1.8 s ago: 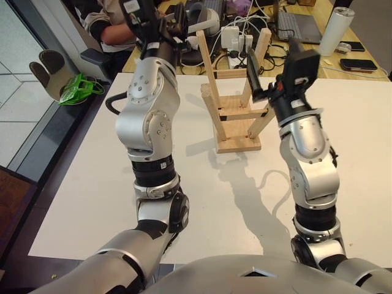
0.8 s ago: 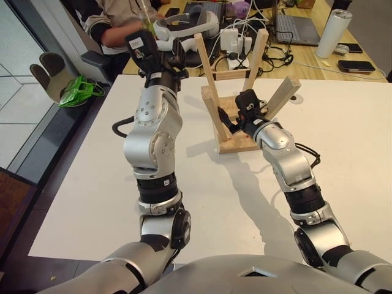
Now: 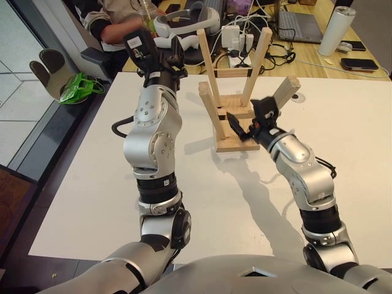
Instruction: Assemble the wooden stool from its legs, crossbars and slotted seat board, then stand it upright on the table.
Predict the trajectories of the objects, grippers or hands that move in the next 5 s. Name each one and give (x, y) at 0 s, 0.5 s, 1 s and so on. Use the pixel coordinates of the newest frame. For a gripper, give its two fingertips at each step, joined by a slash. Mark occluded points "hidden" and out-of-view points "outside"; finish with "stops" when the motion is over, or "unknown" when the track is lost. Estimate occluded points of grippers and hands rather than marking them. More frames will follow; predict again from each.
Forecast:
wooden stool: (239, 102) (238, 101) (237, 100) (237, 99) (237, 99) (233, 99) (236, 103) (235, 106) (231, 107) (230, 105) (230, 104)
left gripper: (160, 39)/(176, 36) (182, 38)/(197, 37) (203, 38)/(218, 39) (148, 47)/(160, 47) (118, 79)/(128, 77) (172, 93)/(180, 92) (197, 103)/(205, 103) outside outside (189, 30)/(202, 31) (143, 7)/(159, 6)
right gripper: (227, 112)/(252, 100) (218, 121)/(241, 106) (209, 129)/(230, 113) outside (309, 91)/(316, 92) (279, 97)/(285, 95) (276, 108)/(282, 102) (268, 120)/(277, 116) (258, 130)/(268, 128) (247, 127)/(263, 118) (213, 111)/(236, 95)

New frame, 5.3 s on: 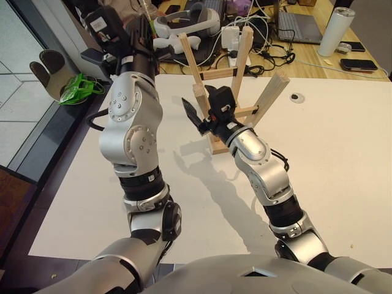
wooden stool: (230, 104) (239, 100) (248, 96) (257, 93) (267, 96) (277, 99) (279, 99) (279, 99) (281, 98) (281, 99) (267, 86)
left gripper: (129, 17)/(143, 14) (124, 16)/(138, 13) (119, 15)/(133, 11) (115, 14)/(130, 10) (120, 14)/(135, 10) (125, 14)/(139, 10) (130, 31)/(144, 28) (135, 38)/(149, 35) (138, 40)/(152, 37) (140, 39)/(153, 36) (138, 36)/(151, 33)
right gripper: (182, 97)/(205, 85) (222, 91)/(243, 83) (262, 85)/(280, 80) (297, 78)/(317, 78) (317, 70)/(347, 75) (337, 63)/(377, 72) (278, 93)/(284, 116) (258, 92)/(258, 117) (258, 93)/(259, 106) (258, 92)/(258, 105) (254, 66)/(250, 79)

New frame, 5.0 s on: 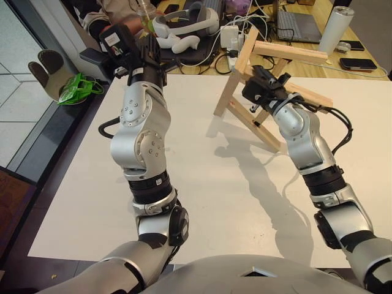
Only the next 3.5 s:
wooden stool: (267, 86) (246, 83) (233, 84) stops
left gripper: (138, 36)/(151, 33) (138, 40)/(151, 37) (148, 67)/(157, 65) (179, 109)/(187, 108) (197, 131)/(204, 132) (193, 126)/(201, 127) (190, 120)/(198, 121) (187, 117)/(196, 118)
right gripper: (254, 66)/(250, 79) (257, 84)/(263, 86) (258, 96)/(273, 92) (258, 121)/(277, 116) (269, 130)/(288, 130) (271, 130)/(291, 129) (273, 129)/(294, 128) (274, 129)/(296, 128)

